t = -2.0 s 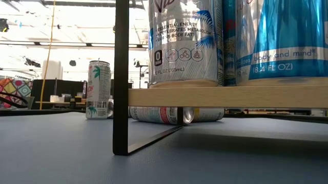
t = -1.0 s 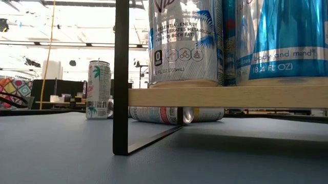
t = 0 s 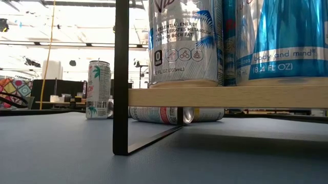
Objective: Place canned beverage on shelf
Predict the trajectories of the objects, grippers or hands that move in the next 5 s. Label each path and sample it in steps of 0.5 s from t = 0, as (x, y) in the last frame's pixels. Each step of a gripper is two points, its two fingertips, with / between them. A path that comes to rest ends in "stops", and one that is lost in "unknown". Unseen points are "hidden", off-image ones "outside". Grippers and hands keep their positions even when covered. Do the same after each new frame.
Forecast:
robot's left gripper: outside outside outside (129, 3)/outside (125, 2)/outside (125, 15)/(129, 6) (121, 37)/(127, 31) (136, 38)/(142, 31) (139, 44)/(146, 37) (145, 51)/(148, 47) (145, 60)/(149, 57)
robot's right gripper: outside outside outside (190, 0)/(191, 2) outside outside/(249, 7) (228, 21)/(233, 26) (222, 27)/(230, 31) (220, 31)/(229, 35) (209, 47)/(220, 47) (202, 56)/(212, 53)

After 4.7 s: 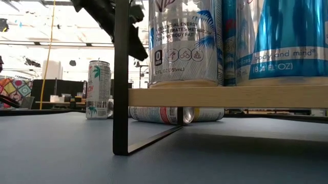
slim silver beverage can: (102, 92) (102, 92) (102, 92) (102, 92) (102, 92) (102, 92) (102, 92) (102, 92) (102, 92) (103, 91) (115, 73)
robot's left gripper: (145, 60)/(149, 57) (149, 65)/(149, 62) (152, 84)/(152, 82) (140, 56)/(147, 56) (117, 59)/(126, 60) (107, 67)/(118, 65) (102, 66)/(114, 65) (99, 71)/(112, 71) (100, 76)/(111, 76) (102, 74)/(111, 73) (113, 55)/(122, 53)
robot's right gripper: (206, 54)/(216, 52) (200, 55)/(210, 52) (199, 54)/(209, 53) (199, 55)/(209, 53) (199, 55)/(209, 53) (199, 56)/(209, 54) (199, 56)/(209, 54) (199, 56)/(209, 54) (199, 56)/(209, 54) (198, 55)/(207, 53) (180, 31)/(190, 32)

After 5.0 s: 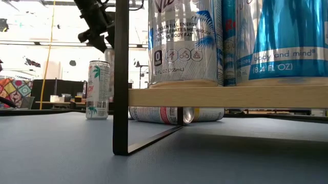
slim silver beverage can: (115, 73) (132, 44) hidden hidden hidden hidden hidden hidden hidden hidden hidden
robot's left gripper: (113, 55)/(122, 53) (127, 26)/(135, 21) (149, 3)/outside outside outside outside outside outside outside outside outside
robot's right gripper: (180, 31)/(190, 32) outside outside outside outside outside outside outside outside stops

